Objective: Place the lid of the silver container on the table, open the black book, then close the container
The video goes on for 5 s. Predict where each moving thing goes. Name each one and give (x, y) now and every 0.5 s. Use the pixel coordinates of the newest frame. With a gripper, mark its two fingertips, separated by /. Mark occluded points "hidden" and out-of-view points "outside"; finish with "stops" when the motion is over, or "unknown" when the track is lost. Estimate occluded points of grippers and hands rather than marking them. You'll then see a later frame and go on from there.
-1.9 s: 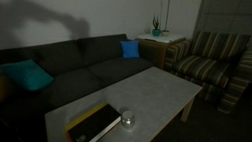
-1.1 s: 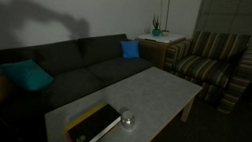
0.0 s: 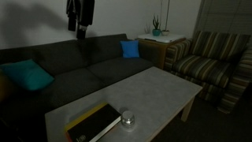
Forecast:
gripper: (83, 38)/(74, 31) (95, 41)/(85, 36) (114, 80)/(103, 72) (116, 101)/(106, 89) (122, 96)/(111, 86) (141, 95)/(130, 86) (136, 106)/(127, 97) (133, 116)/(123, 106) (133, 115)/(124, 104) (129, 116)/(120, 107) (130, 120)/(121, 111)

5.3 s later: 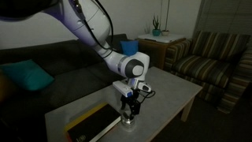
silver container lid: (128, 117) (128, 117) (128, 117) (128, 117) (128, 117) (128, 117) (128, 117) (127, 117) (125, 117) (122, 118) (122, 118)
silver container: (128, 122) (128, 122) (128, 122) (128, 122) (128, 122) (128, 122) (128, 122) (128, 122) (126, 122) (123, 123) (123, 123)
black book with yellow spine: (93, 125) (93, 125) (93, 125) (93, 125) (93, 125) (93, 125) (93, 125) (93, 125) (91, 125) (88, 125) (88, 125)
gripper: (131, 119)/(123, 110) (136, 120)/(128, 111) (136, 121)/(127, 112) (136, 120)/(127, 111) (132, 121)/(123, 112) (130, 120)/(122, 111) (134, 120)/(126, 111) (136, 121)/(128, 112) (131, 117)/(128, 113) (129, 116)/(127, 113) (128, 119)/(122, 111)

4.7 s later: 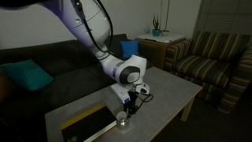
gripper: (129, 117)/(125, 112) (126, 119)/(118, 110) (123, 120)/(116, 111) (122, 123)/(116, 113) (129, 122)/(122, 113) (132, 122)/(125, 114) (127, 123)/(120, 114) (127, 123)/(119, 115) (126, 124)/(120, 116) (126, 122)/(121, 115) (128, 118)/(123, 111)

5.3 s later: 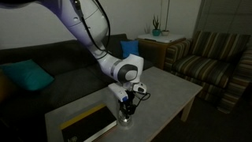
silver container lid: (124, 116) (123, 117) (123, 117) (123, 117) (124, 118) (125, 118) (124, 118) (124, 121) (124, 126) (125, 137) hidden
silver container: (125, 121) (124, 122) (123, 122) (124, 122) (125, 122) (126, 121) (125, 121) (125, 123) (125, 127) (125, 138) hidden
gripper: (127, 118)/(122, 111) (125, 119)/(119, 112) (129, 116)/(123, 110) (128, 128)/(123, 121) (127, 132)/(123, 124) (132, 127)/(127, 119) (131, 127)/(127, 118) (131, 124)/(126, 116) (130, 133)/(125, 124) outside/(125, 133) outside/(125, 135)

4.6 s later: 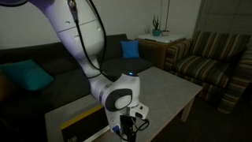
gripper: outside/(125, 134) outside/(125, 135) outside/(124, 134) outside/(127, 132) outside/(125, 132) (133, 140)/(122, 130) (133, 140)/(122, 130) (131, 140)/(119, 131) outside/(119, 139) outside/(118, 137) outside/(116, 135)

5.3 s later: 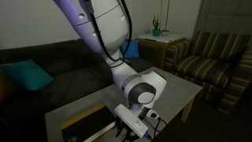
gripper: outside/(117, 137) (115, 140)/(115, 140) (109, 140)/(108, 140) (106, 138)/(106, 138) (105, 136)/(105, 136) (104, 136)/(104, 136) (104, 132)/(104, 131) (104, 128)/(104, 128) (104, 128)/(104, 128) (105, 128)/(105, 127) (108, 131)/(108, 131)

